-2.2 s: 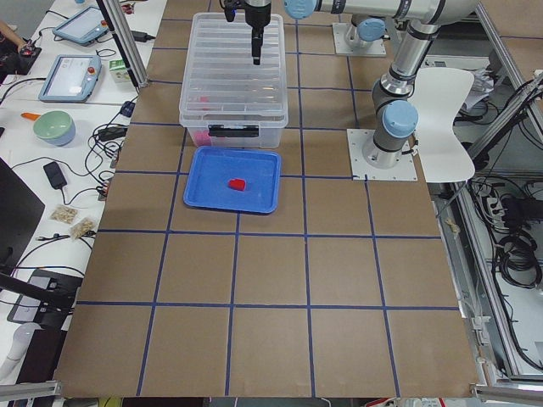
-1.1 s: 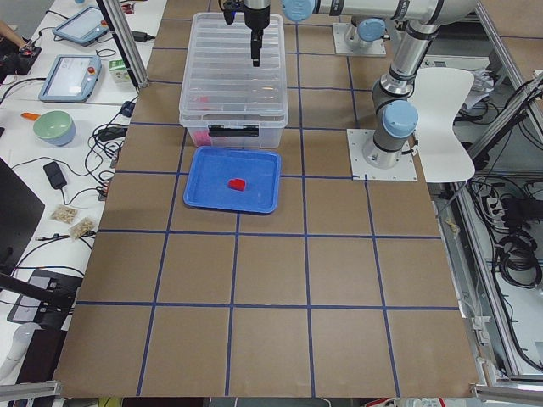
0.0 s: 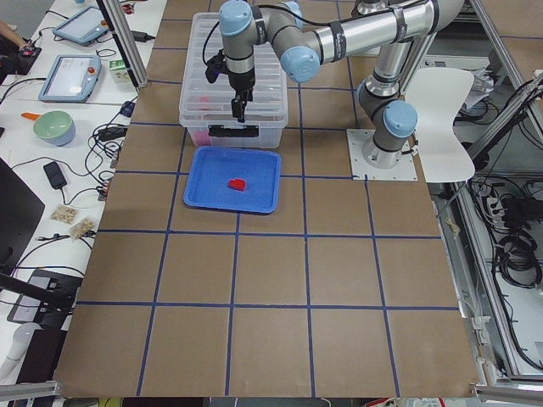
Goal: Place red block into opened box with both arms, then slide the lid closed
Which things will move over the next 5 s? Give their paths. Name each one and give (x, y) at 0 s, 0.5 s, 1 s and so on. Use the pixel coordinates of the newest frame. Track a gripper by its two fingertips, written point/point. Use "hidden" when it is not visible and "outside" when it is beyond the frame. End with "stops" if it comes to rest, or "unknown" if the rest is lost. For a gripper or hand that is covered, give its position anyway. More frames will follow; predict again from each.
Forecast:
red block: (237, 184) (237, 184) (237, 184) (237, 184) (237, 184) (237, 184) (236, 183) (235, 181) (234, 167) (234, 140) (235, 120)
clear plastic lid: (235, 65) (235, 65) (235, 64) (235, 58) (235, 52) (236, 45) (236, 40) (237, 36) stops
robot's left gripper: (243, 120)/(250, 100) (240, 155)/(248, 135) (236, 172)/(244, 152) (236, 187)/(243, 166) (238, 193)/(244, 173) (236, 195)/(242, 178) (237, 191)/(240, 183) (235, 188)/(238, 180) (235, 177)/(238, 169) (235, 148)/(238, 141) (235, 112)/(238, 105)
robot's right gripper: (244, 16)/(246, 5) (242, 20)/(244, 9) (241, 20)/(244, 9) (241, 18)/(244, 6) (242, 11)/outside (242, 6)/outside (243, 1)/outside outside outside outside outside

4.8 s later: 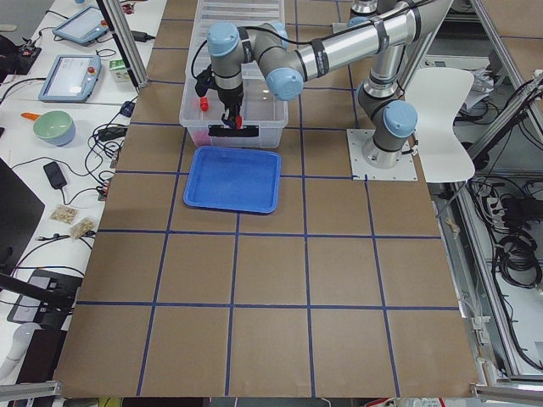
red block: (233, 121) (238, 116) (242, 112) hidden hidden hidden hidden hidden hidden hidden hidden
robot's left gripper: (235, 121)/(237, 114) (238, 100)/(240, 93) (245, 108)/(246, 102) (250, 119)/(251, 113) (253, 125)/(254, 119) (254, 128)/(255, 122) (251, 129)/(253, 116) (247, 116)/(249, 100) (243, 90)/(245, 72) (242, 76)/(245, 59) (241, 70)/(244, 53)

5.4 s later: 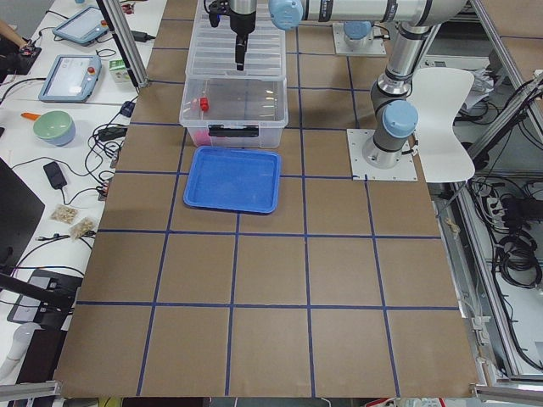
clear plastic lid: (237, 34) (237, 35) (237, 37) (237, 39) (236, 44) (236, 48) (236, 51) (235, 56) (235, 62) stops
robot's right gripper: outside outside outside outside (247, 2)/outside (246, 6)/outside (246, 10)/outside (246, 14)/(248, 2) (246, 17)/(249, 5) (243, 11)/outside outside

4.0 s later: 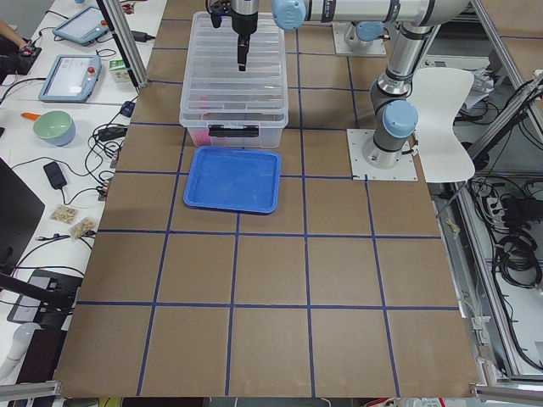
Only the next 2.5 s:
robot's right gripper: (246, 17)/(249, 5) (243, 10)/outside outside outside stops

